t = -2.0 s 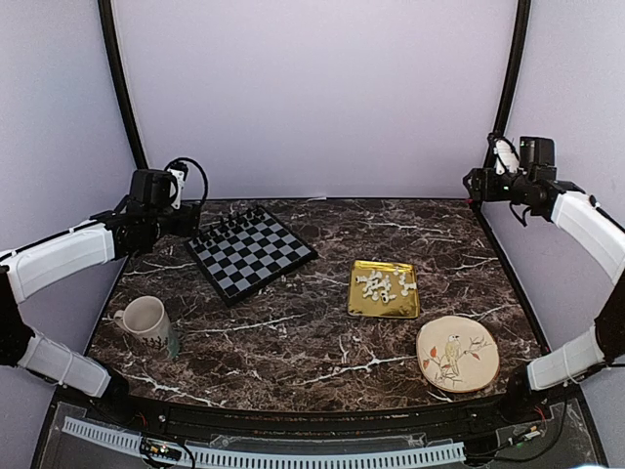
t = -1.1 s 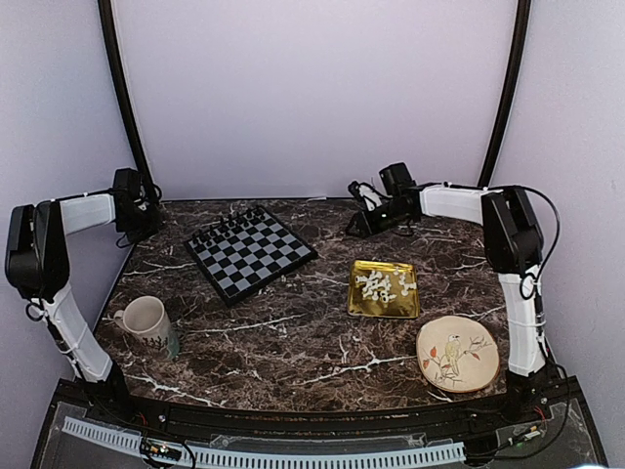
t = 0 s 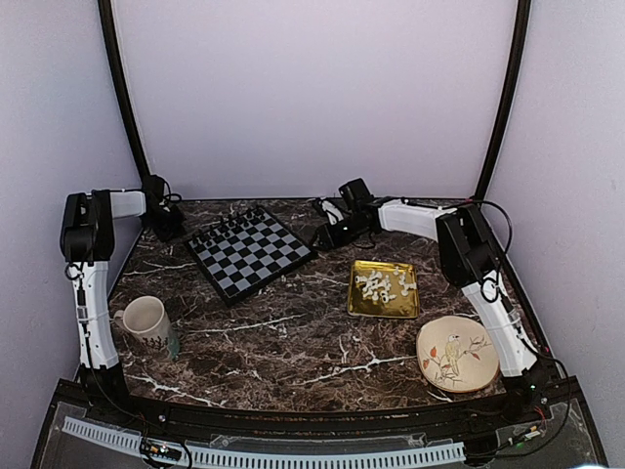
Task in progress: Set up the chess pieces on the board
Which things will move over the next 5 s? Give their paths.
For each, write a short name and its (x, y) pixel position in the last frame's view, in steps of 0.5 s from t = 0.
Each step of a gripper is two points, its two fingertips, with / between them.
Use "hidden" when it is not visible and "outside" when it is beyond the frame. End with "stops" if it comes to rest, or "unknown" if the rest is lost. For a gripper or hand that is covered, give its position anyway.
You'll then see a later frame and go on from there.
chessboard with black pieces: (251, 253) (252, 253) (258, 264) (264, 283) (264, 298) (264, 298) (264, 298) (267, 294) (275, 289) (286, 286) (289, 289)
robot's left gripper: (185, 233)/(186, 233) (194, 235)/(195, 234) (202, 240)/(202, 240) (219, 253)/(220, 252) (211, 254)/(214, 252) (181, 259)/(181, 259) (189, 276)/(190, 276) (207, 280)/(208, 280) (217, 289)/(217, 289) (222, 303)/(222, 302) (225, 319)/(226, 319)
robot's right gripper: (310, 247)/(320, 245) (312, 253)/(317, 251) (318, 267)/(323, 265) (330, 292)/(334, 289) (332, 317)/(337, 312) (329, 297)/(335, 290) (320, 299)/(326, 293) (325, 313)/(330, 307) (330, 320)/(335, 313) (338, 329)/(344, 318) (343, 331)/(351, 317)

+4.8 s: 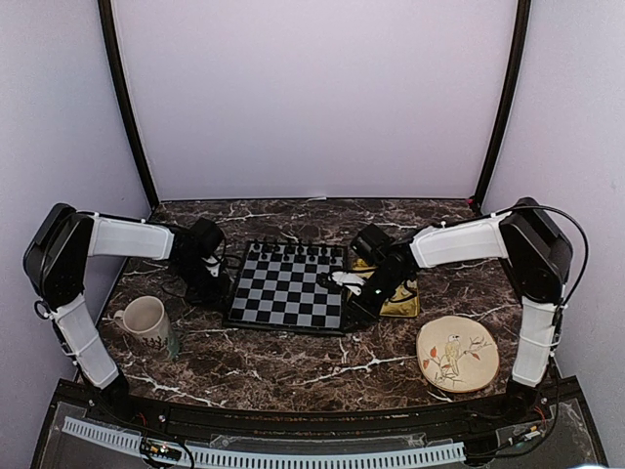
white rook: (404, 291) (406, 289) (406, 289) (406, 289) (406, 289) (406, 289) (406, 289) (406, 289) (406, 289) (406, 291) (378, 286)
robot's left gripper: (226, 310)/(226, 310) (224, 327)/(225, 328) (214, 257)/(243, 261) (238, 197)/(272, 207) (230, 204)/(263, 214) (238, 201)/(265, 212) (239, 204)/(266, 215) (240, 204)/(266, 216) (241, 204)/(267, 216) stops
robot's right gripper: (341, 331)/(349, 317) (344, 330)/(352, 317) (357, 286)/(365, 271) (395, 249)/(405, 234) (404, 268)/(410, 260) (407, 279)/(413, 271) (406, 284)/(412, 277) (405, 286)/(408, 282) (405, 287)/(408, 282) (406, 287)/(408, 285) (380, 280)/(381, 277)

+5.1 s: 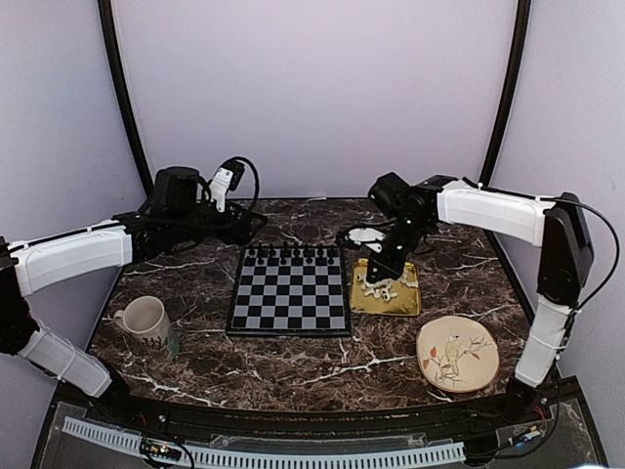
white rook: (371, 284) (336, 318) stops
white pawn: (403, 279) (403, 279) (403, 279) (403, 279) (403, 279) (403, 279) (403, 279) (403, 279) (403, 279) (398, 271) (366, 277)
robot's left gripper: (242, 209)/(267, 221) (234, 207)/(260, 217) (233, 207)/(260, 217) (232, 206)/(259, 217) (233, 206)/(259, 217) (230, 204)/(262, 216) (238, 203)/(259, 216) (250, 214)/(270, 227) (250, 214)/(270, 227) (250, 214)/(270, 228) (244, 207)/(266, 219)
robot's right gripper: (370, 280)/(371, 278) (336, 316)/(336, 313) (337, 321)/(338, 318) (337, 320)/(337, 315) (335, 322)/(336, 312) (347, 291)/(350, 279) (402, 261)/(408, 254) (401, 271)/(406, 265) (402, 279)/(405, 274) (402, 278)/(403, 277) (363, 259)/(363, 257)

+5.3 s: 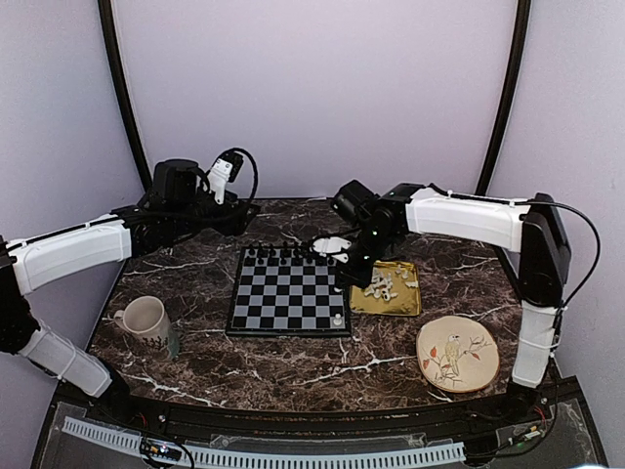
white pawn: (338, 288) (338, 303) (337, 308) stops
white pawn: (404, 275) (404, 275) (404, 275) (404, 275) (404, 275) (404, 275) (404, 275) (404, 275) (401, 269) (370, 280) (322, 306)
robot's left gripper: (237, 198)/(260, 209) (235, 196)/(258, 208) (235, 196)/(258, 207) (235, 196)/(258, 207) (235, 196)/(258, 207) (235, 196)/(258, 207) (236, 196)/(259, 207) (237, 197)/(260, 208) (242, 203)/(264, 214) (238, 203)/(261, 214) (222, 196)/(246, 204)
robot's right gripper: (339, 285)/(339, 283) (337, 301)/(338, 299) (337, 305)/(338, 303) (336, 310)/(337, 304) (341, 297)/(343, 287) (395, 266)/(400, 260) (403, 276)/(409, 270) (409, 278)/(411, 276) (407, 269)/(408, 268) (359, 261)/(360, 259) (325, 305)/(325, 302)

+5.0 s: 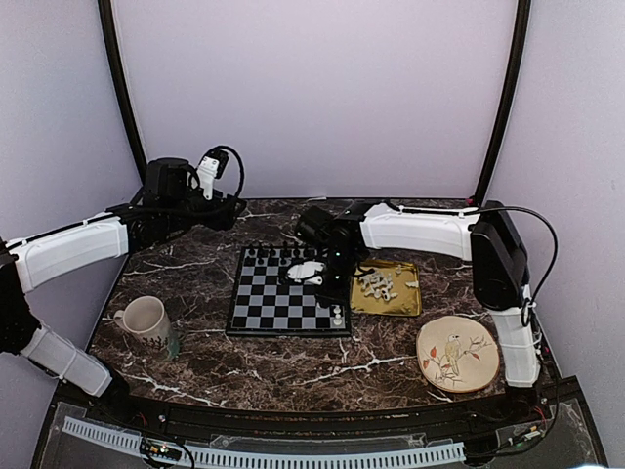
white pawn: (389, 278) (389, 278) (389, 278) (389, 278) (389, 278) (389, 278) (389, 277) (390, 274) (350, 281) (312, 297) (308, 309)
robot's left gripper: (222, 196)/(246, 204) (222, 196)/(245, 204) (222, 195)/(245, 204) (222, 196)/(245, 204) (232, 200)/(252, 209) (261, 226)/(277, 235) (264, 232)/(280, 242) (265, 230)/(281, 240) (259, 229)/(277, 239) (224, 195)/(250, 204) (223, 195)/(249, 204)
robot's right gripper: (325, 305)/(325, 302) (325, 308)/(326, 305) (325, 313)/(326, 306) (319, 306)/(321, 297) (374, 271)/(378, 263) (393, 266)/(398, 259) (390, 279)/(393, 275) (392, 275)/(394, 274) (369, 260)/(370, 258) (312, 303)/(312, 300) (312, 309)/(312, 307)

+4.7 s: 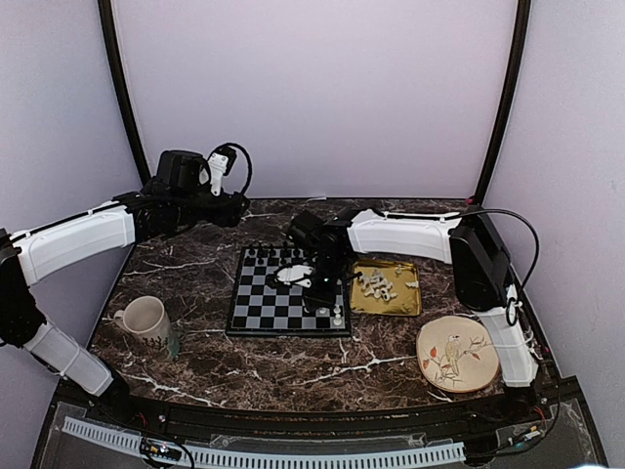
white pawn: (377, 294) (377, 294) (377, 294) (377, 294) (377, 294) (377, 294) (377, 294) (375, 295) (330, 266) (296, 303) (294, 308)
robot's left gripper: (223, 195)/(249, 203) (223, 196)/(248, 204) (223, 196)/(248, 205) (226, 197)/(251, 206) (244, 209)/(265, 219) (249, 212)/(268, 222) (249, 213)/(269, 222) (250, 213)/(269, 223) (237, 207)/(259, 216) (228, 196)/(251, 204) (226, 193)/(250, 201)
robot's right gripper: (311, 309)/(311, 307) (311, 311)/(312, 308) (311, 316)/(313, 304) (340, 273)/(344, 259) (397, 290)/(402, 282) (383, 283)/(387, 276) (376, 295)/(378, 290) (376, 293)/(376, 292) (334, 262)/(334, 261) (295, 301)/(295, 299) (294, 305)/(295, 303)

